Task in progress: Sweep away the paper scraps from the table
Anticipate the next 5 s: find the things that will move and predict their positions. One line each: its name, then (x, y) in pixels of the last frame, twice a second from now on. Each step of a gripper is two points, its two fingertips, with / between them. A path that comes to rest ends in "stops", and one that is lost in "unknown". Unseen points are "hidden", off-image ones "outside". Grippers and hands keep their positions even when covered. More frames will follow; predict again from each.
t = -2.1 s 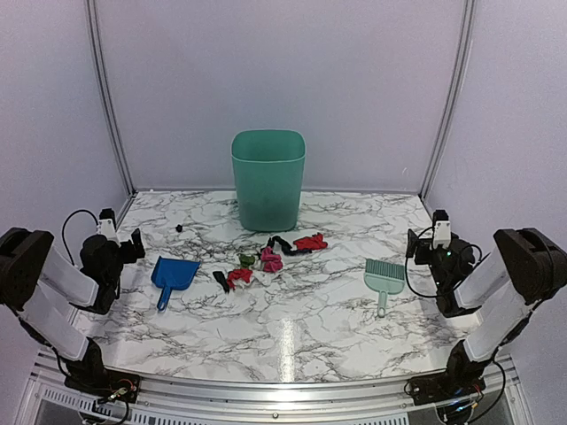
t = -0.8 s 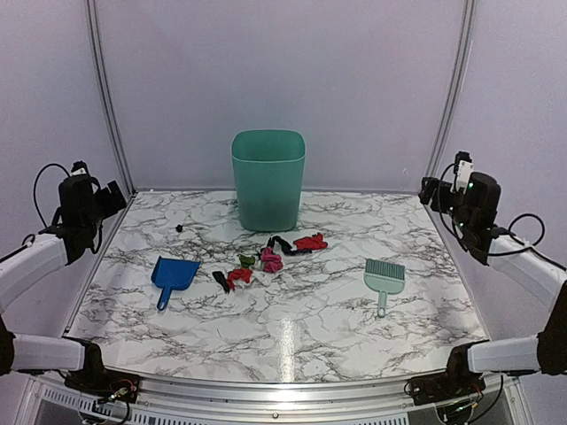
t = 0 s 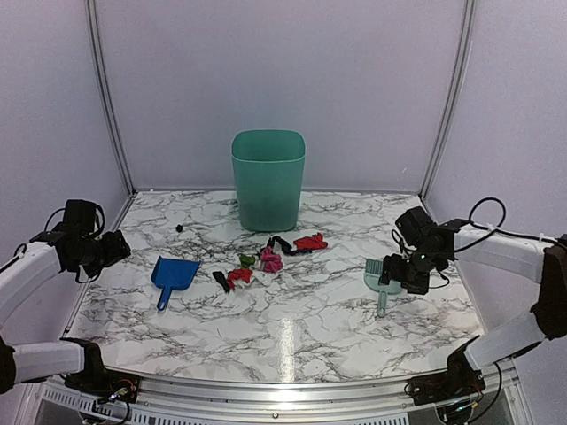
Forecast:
light green hand brush: (384, 282) (384, 282) (385, 279) (379, 261) (362, 221) (314, 189) (265, 188) (261, 184) (262, 177) (256, 146) (250, 116)
robot's left gripper: (104, 262)/(128, 248) (106, 265)/(129, 252) (106, 264)/(129, 251) (123, 262)/(144, 249) (167, 241)/(184, 230) (221, 223)/(234, 210) (252, 213)/(263, 202) (258, 200)/(259, 198) (257, 193)/(258, 191) (252, 158)/(253, 156) (249, 134)/(249, 132)
robot's right gripper: (379, 282)/(404, 289) (376, 301)/(390, 304) (383, 302)/(385, 303) (381, 285)/(382, 286) (367, 251)/(369, 251) (322, 224)/(324, 223) (281, 229)/(283, 228) (278, 225)/(280, 224) (273, 220)/(297, 212) (296, 171)/(321, 177) (302, 143)/(317, 157)

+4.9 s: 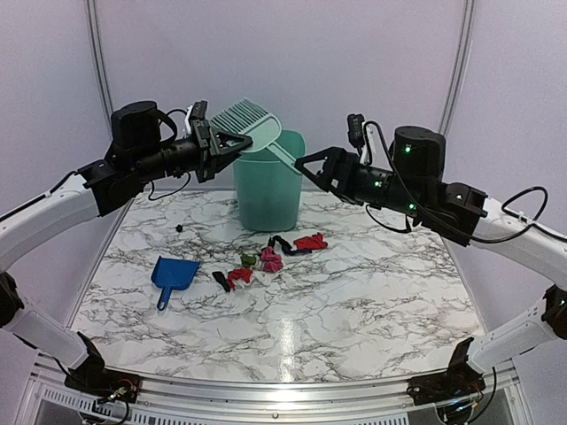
light green hand brush: (252, 130) (245, 78) (254, 93) (260, 97) (261, 98) (274, 116) (301, 152) (291, 192) (284, 205) (286, 208) (288, 212)
robot's left gripper: (250, 144)/(251, 142) (244, 90)/(244, 88) (252, 106)/(253, 104) (258, 112)/(258, 110) (260, 113)/(260, 111) (260, 143)/(263, 127) (201, 171)/(222, 149) (130, 236)/(165, 229) (133, 285)/(166, 286) (148, 301)/(173, 304) (157, 304)/(174, 305)
robot's right gripper: (298, 162)/(317, 173) (301, 107)/(307, 125) (286, 105)/(288, 121) (282, 102)/(283, 112) (281, 109)/(281, 111) (286, 119)/(286, 120) (320, 142)/(321, 143) (302, 195)/(303, 195) (290, 204)/(291, 204) (292, 207)/(293, 207) (293, 211)/(294, 211)

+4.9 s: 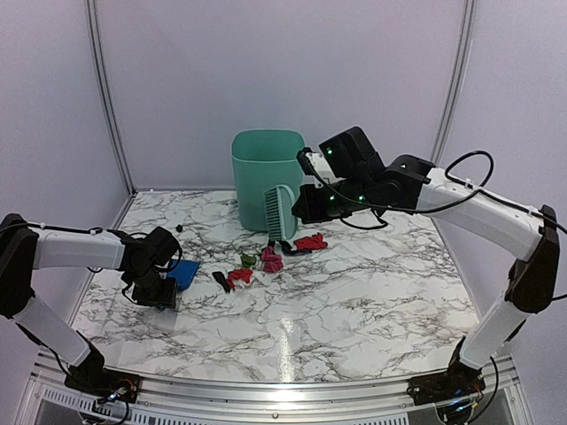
light green hand brush: (288, 212) (288, 212) (287, 211) (279, 209) (245, 212) (256, 226) (306, 217) (341, 214) (348, 218) (340, 221) (335, 224)
blue dustpan: (174, 277) (174, 276) (172, 270) (176, 273) (180, 286) (200, 306) (237, 317) (287, 320) (291, 325) stops
robot's left gripper: (157, 304)/(174, 305) (164, 302)/(169, 303) (162, 295)/(167, 295) (160, 304)/(166, 305) (160, 316)/(165, 317) (170, 332)/(175, 335) (201, 338)/(206, 342) (251, 333)/(255, 339) (252, 330)/(260, 345) (237, 313)/(248, 334) (229, 328)/(237, 352)
robot's right gripper: (293, 211)/(294, 211) (294, 211)/(295, 211) (293, 209)/(294, 209) (286, 209)/(287, 209) (253, 210)/(254, 210) (258, 225)/(258, 225) (313, 217)/(314, 217) (349, 213)/(350, 213) (356, 218)/(357, 218) (346, 224)/(347, 224) (340, 223)/(341, 223)

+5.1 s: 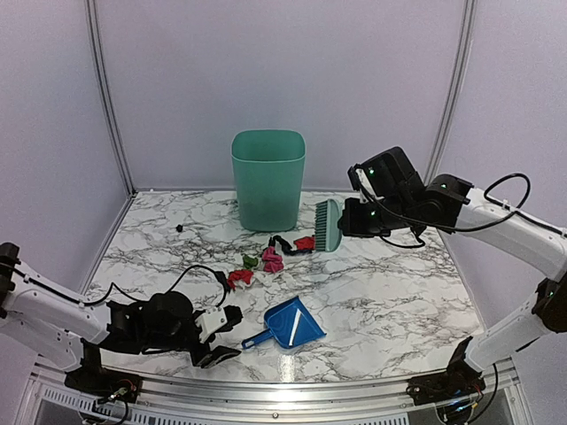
light green hand brush: (334, 225) (341, 221) (344, 224) (344, 227) (340, 223) (330, 209) (300, 207) (261, 221) (248, 239) (245, 245) (244, 256)
blue dustpan: (290, 325) (290, 325) (290, 325) (288, 320) (280, 309) (264, 291) (231, 290) (207, 303) (204, 315) (206, 313) (211, 312)
robot's left gripper: (231, 330)/(239, 353) (242, 333)/(250, 353) (253, 336)/(259, 351) (252, 335)/(255, 340) (252, 325)/(255, 330) (233, 307)/(236, 312) (193, 308)/(197, 312) (179, 320)/(184, 323) (178, 332)/(184, 334) (181, 332)/(186, 334) (188, 332)/(193, 335)
robot's right gripper: (340, 223)/(341, 223) (347, 221)/(348, 221) (350, 223)/(351, 223) (351, 225)/(352, 225) (348, 226)/(349, 226) (339, 207)/(340, 207) (312, 202)/(313, 202) (265, 220)/(266, 219) (252, 238)/(253, 237) (247, 243)/(248, 243) (248, 254)/(248, 254)

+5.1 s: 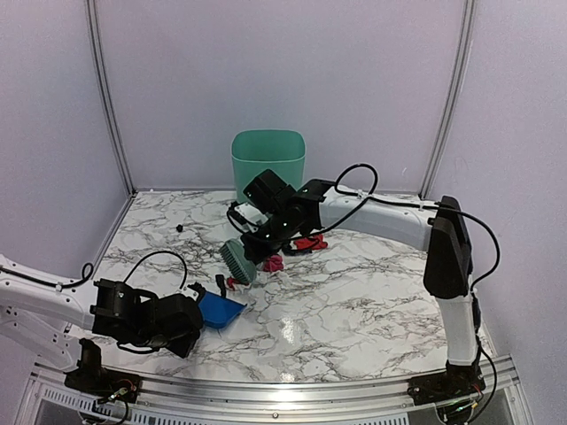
light green hand brush: (244, 259) (241, 271) (241, 282) (240, 283) (255, 273) (281, 259) (278, 269) (273, 280) (266, 283) (265, 284) (261, 277)
blue dustpan: (213, 312) (218, 312) (222, 313) (226, 313) (228, 313) (228, 313) (228, 313) (228, 313) (235, 312) (242, 311) (249, 304)
short black paper scrap: (221, 286) (217, 293) (215, 307) (213, 315) (213, 314) (213, 314) (213, 314) (213, 314) (217, 314) (220, 313) hidden
red paper scrap: (235, 282) (230, 289) (229, 301) (229, 310) (229, 311) (229, 311) (229, 311) (229, 311) (233, 311) (237, 309) (239, 298)
green paper scrap: hidden hidden hidden hidden hidden (252, 281) (252, 281) (249, 285) (243, 287) (243, 289) hidden
pink paper scrap: (272, 261) (272, 264) (275, 270) (279, 274) (281, 274) (282, 274) hidden hidden hidden hidden hidden
small white paper scrap: (241, 289) (239, 296) (236, 306) (234, 315) (234, 317) (234, 316) (234, 316) (234, 316) (239, 316) (242, 315) (246, 305)
white paper scrap: (262, 278) (260, 283) (260, 292) (260, 297) (259, 298) (259, 298) (259, 298) (254, 302) stops
robot's left gripper: (189, 332)/(194, 335) (193, 331)/(198, 334) (195, 333)/(200, 336) (199, 332)/(204, 335) (200, 334)/(205, 337) (200, 334)/(205, 337) (200, 334)/(205, 337) (200, 334)/(205, 337) (206, 333)/(211, 336) (212, 330)/(217, 334) (216, 325)/(221, 329)
robot's right gripper: (247, 258)/(247, 257) (246, 271)/(247, 271) (250, 280)/(251, 280) (248, 285)/(248, 284) (261, 242)/(262, 242) (288, 251)/(289, 251) (284, 268)/(284, 267) (278, 281)/(279, 280) (273, 282)/(274, 281) (271, 283)/(272, 283) (268, 280)/(269, 279)

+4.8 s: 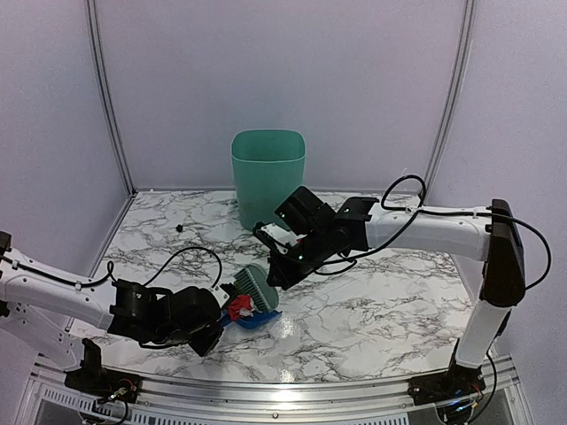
light green hand brush: (262, 285) (260, 259) (263, 230) (267, 189) (273, 164) (278, 147) (285, 127) (288, 114) (297, 99) (316, 81) (329, 80)
blue dustpan: (249, 310) (249, 291) (252, 264) (257, 225) (265, 197) (277, 177) (281, 156) (283, 148) (283, 143) (278, 136) (273, 132)
red paper scrap: (239, 305) (239, 283) (242, 254) (244, 215) (253, 188) (265, 171) (270, 149) (273, 141) (275, 137) (268, 132) (263, 132)
green paper scrap: hidden hidden (243, 227) (244, 188) (251, 163) hidden (298, 232) stops
small white paper scrap: (245, 312) (246, 289) (249, 260) (252, 220) (260, 192) (270, 170) (276, 149) (280, 141) (284, 138) (274, 127) (263, 125)
white paper scrap: (254, 304) hidden hidden hidden hidden hidden hidden (280, 135) (281, 129) (279, 125) (271, 128)
robot's left gripper: (217, 326)/(221, 330) (216, 312)/(221, 316) (216, 283)/(221, 288) (218, 247)/(224, 251) (228, 216)/(234, 220) (243, 193)/(248, 197) (251, 170)/(256, 173) (259, 163)/(264, 165) (263, 159)/(268, 160) (260, 152)/(265, 152) (256, 150)/(261, 148)
robot's right gripper: (269, 283)/(270, 283) (265, 263)/(266, 262) (271, 230)/(272, 230) (274, 194)/(275, 193) (281, 167)/(282, 167) (285, 149)/(286, 149) (296, 127)/(297, 126) (293, 119)/(294, 119) (301, 108)/(302, 108) (319, 89)/(320, 89) (330, 91)/(331, 91)

